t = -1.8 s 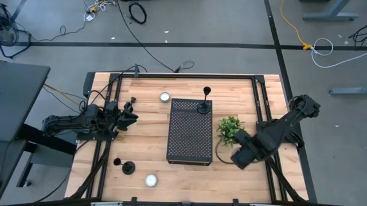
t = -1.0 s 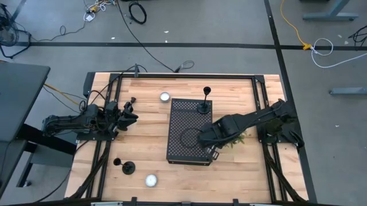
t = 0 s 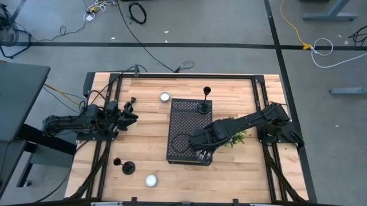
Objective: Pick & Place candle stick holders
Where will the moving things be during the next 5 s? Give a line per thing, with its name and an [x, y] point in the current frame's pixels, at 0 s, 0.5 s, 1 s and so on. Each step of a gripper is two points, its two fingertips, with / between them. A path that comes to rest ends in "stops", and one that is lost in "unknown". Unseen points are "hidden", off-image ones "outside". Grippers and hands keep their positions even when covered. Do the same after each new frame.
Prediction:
robot's left gripper: [138, 118]/[136, 121] [138, 118]/[136, 121] [138, 118]/[136, 121] [138, 118]/[136, 121] [139, 118]/[137, 121] [140, 118]/[138, 120] [131, 107]/[132, 108] [123, 110]/[124, 111] [123, 115]/[125, 116] [120, 109]/[128, 112] [124, 111]/[132, 113]
robot's right gripper: [208, 147]/[208, 147] [207, 148]/[208, 146] [206, 147]/[208, 142] [204, 143]/[206, 139] [197, 128]/[199, 125] [207, 122]/[209, 118] [213, 131]/[215, 128] [214, 133]/[217, 130] [213, 144]/[215, 141] [213, 151]/[215, 148] [214, 155]/[216, 151]

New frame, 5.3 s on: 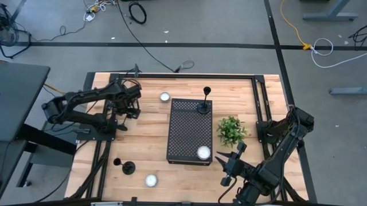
black candlestick holder: [127, 115] [127, 115] [127, 115] [127, 115] [128, 113] [134, 105] [142, 95] [148, 94] [155, 98] [166, 100] [176, 102]
robot's left gripper: [123, 116]/[131, 118] [126, 116]/[133, 118] [129, 114]/[133, 115] [131, 114]/[131, 115] [131, 114]/[132, 114] [139, 102]/[139, 102] [145, 90]/[145, 91] [152, 92]/[153, 92] [160, 100]/[160, 100] [170, 103]/[170, 103] [179, 102]/[179, 103]

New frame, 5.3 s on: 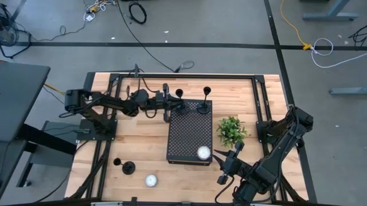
black candlestick holder: [182, 102] [188, 102] [189, 101] stops
robot's left gripper: [184, 101]/[184, 102] [192, 100]/[192, 101] [192, 100]/[192, 100] [193, 98]/[194, 99] [194, 99]/[194, 100] [194, 98]/[194, 101] [194, 95]/[194, 102] [192, 94]/[193, 103] [181, 95]/[182, 103] [160, 91]/[165, 95] [154, 91]/[159, 93]

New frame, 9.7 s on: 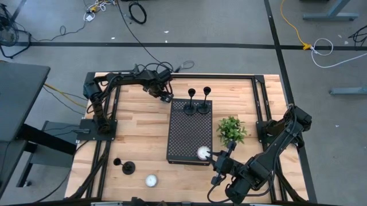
white candle in glass cup: [165, 97] [165, 97] [165, 97] [165, 100] [164, 101] [163, 99] [159, 97] [155, 101] [155, 116] [161, 133] [170, 146]
robot's left gripper: [160, 97]/[166, 99] [161, 97]/[165, 99] [161, 98]/[164, 99] [162, 98]/[163, 99] [161, 98]/[161, 98] [160, 96]/[160, 96] [156, 93]/[156, 93] [153, 95]/[153, 95] [153, 111]/[153, 111] [159, 128]/[159, 128] [169, 142]/[169, 142]

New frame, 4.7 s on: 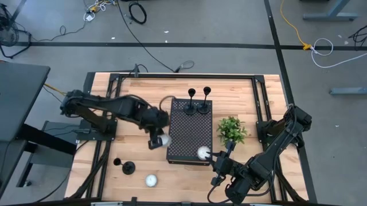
white candle in glass cup: [165, 140] [174, 151] [179, 152] [185, 152] [189, 151] stops
robot's left gripper: [164, 135]/[164, 135] [173, 144]/[173, 144] [179, 145]/[179, 145] [184, 145]/[184, 145] [188, 144]/[188, 144] [189, 143]/[189, 143] [190, 142]/[190, 144] [191, 144]/[192, 146] [188, 140]/[189, 142] [172, 148]/[172, 151] [158, 166]/[157, 168]

